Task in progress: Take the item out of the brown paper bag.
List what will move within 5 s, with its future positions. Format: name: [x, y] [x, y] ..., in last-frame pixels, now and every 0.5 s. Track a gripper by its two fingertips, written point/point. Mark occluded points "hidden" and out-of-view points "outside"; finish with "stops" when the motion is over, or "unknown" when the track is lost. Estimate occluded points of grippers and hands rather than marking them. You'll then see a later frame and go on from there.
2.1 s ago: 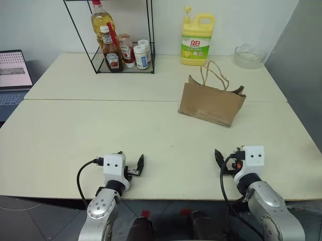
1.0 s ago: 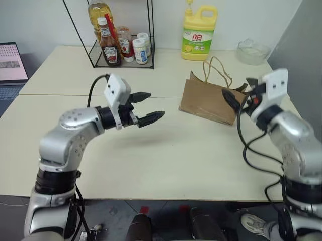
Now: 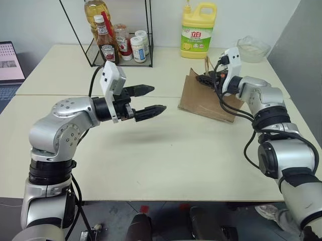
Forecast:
right gripper: [196, 77]/[203, 74] [196, 75]/[200, 73] [195, 75]/[210, 67] [197, 73]/[207, 67] [198, 71]/[204, 68] [198, 69]/[200, 67] [197, 73]/[203, 69] [198, 78]/[207, 71] [198, 77]/[206, 71] [196, 73]/[198, 71] [194, 70]/[195, 69]

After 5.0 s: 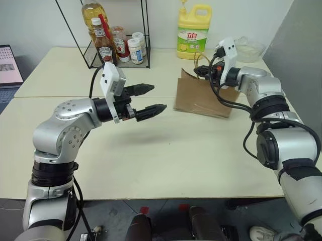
brown paper bag: [206, 94] [171, 99] [158, 109] [156, 112] [156, 113] [157, 115] [159, 115] [161, 115] [159, 118] [160, 127] [158, 136]
left gripper: [154, 87]/[167, 106] [137, 101]/[152, 118] [119, 111]/[137, 125] [123, 110]/[141, 124] [128, 108]/[145, 122] [130, 102]/[146, 116] [125, 79]/[141, 94] [127, 71]/[140, 88] [154, 102]/[153, 124] [161, 129]/[159, 152] [159, 151]/[161, 173]
right gripper: [194, 70]/[195, 69] [163, 73]/[164, 71] [143, 84]/[144, 82] [141, 88]/[141, 86] [142, 91]/[144, 85] [155, 94]/[163, 78] [175, 107]/[186, 88] [195, 126]/[210, 111] [209, 124]/[227, 115] [216, 119]/[235, 112] [217, 117]/[235, 110]

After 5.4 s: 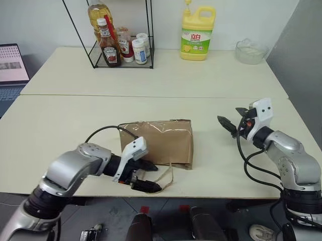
brown paper bag: [157, 143] [157, 143] [160, 143] [160, 143] [160, 142] [160, 138] [159, 134] [159, 134] [160, 134] [163, 133] [167, 131]
left gripper: [158, 169]/[162, 189] [148, 134]/[144, 163] [155, 156]/[143, 182] [166, 159]/[159, 180] [165, 149]/[164, 151] [166, 136]/[166, 139] [167, 132]/[166, 134] [165, 124]/[165, 126] [163, 112]/[162, 114] [163, 96]/[163, 98] [165, 90]/[166, 92]
right gripper: [217, 116]/[235, 108] [216, 118]/[233, 109] [208, 144]/[220, 128] [208, 144]/[220, 128] [217, 179]/[219, 152] [197, 192]/[194, 170] [167, 173]/[164, 155] [163, 166]/[161, 157] [167, 164]/[166, 160] [178, 166]/[178, 156] [194, 172]/[196, 148]

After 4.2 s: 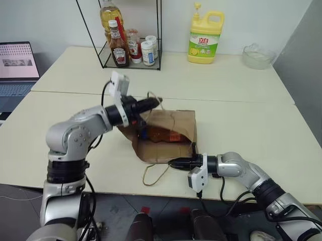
brown paper bag: [161, 134] [165, 132] [168, 131] [167, 130] [167, 129] [169, 130] [171, 132] [169, 130] [171, 128] [179, 126] [182, 121]
orange soda bottle: [165, 134] [166, 132] [167, 130] [167, 129] [167, 129] [168, 130] [169, 131] [165, 129] [170, 124] [211, 93] [254, 71]
left gripper: [162, 99]/[162, 101] [164, 93]/[164, 95] [165, 89]/[166, 91] [164, 86]/[165, 88] [163, 85]/[164, 87] [164, 85]/[165, 87] [165, 85]/[166, 87] [165, 86]/[166, 88] stops
right gripper: [168, 163]/[168, 162] [184, 168]/[185, 153] [201, 170]/[205, 143] [171, 147]/[174, 135] [158, 134]/[160, 131] [167, 136]/[170, 128] [168, 140]/[171, 124] [166, 140]/[170, 122] [175, 139]/[182, 114] [208, 111]/[225, 88] [243, 86]/[266, 72]

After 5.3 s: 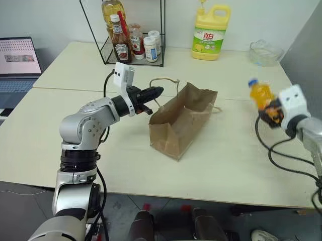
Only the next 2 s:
orange soda bottle: [265, 100] [252, 124] [245, 131] [237, 139] [233, 142]
left gripper: [163, 88]/[164, 90] [164, 88]/[165, 90] [151, 88]/[164, 94] [126, 112]/[144, 118] [114, 143]/[134, 147]
right gripper: [259, 111]/[274, 98] [248, 133]/[262, 120] [237, 130]/[255, 115] [224, 138]/[244, 125] [211, 149]/[232, 140]

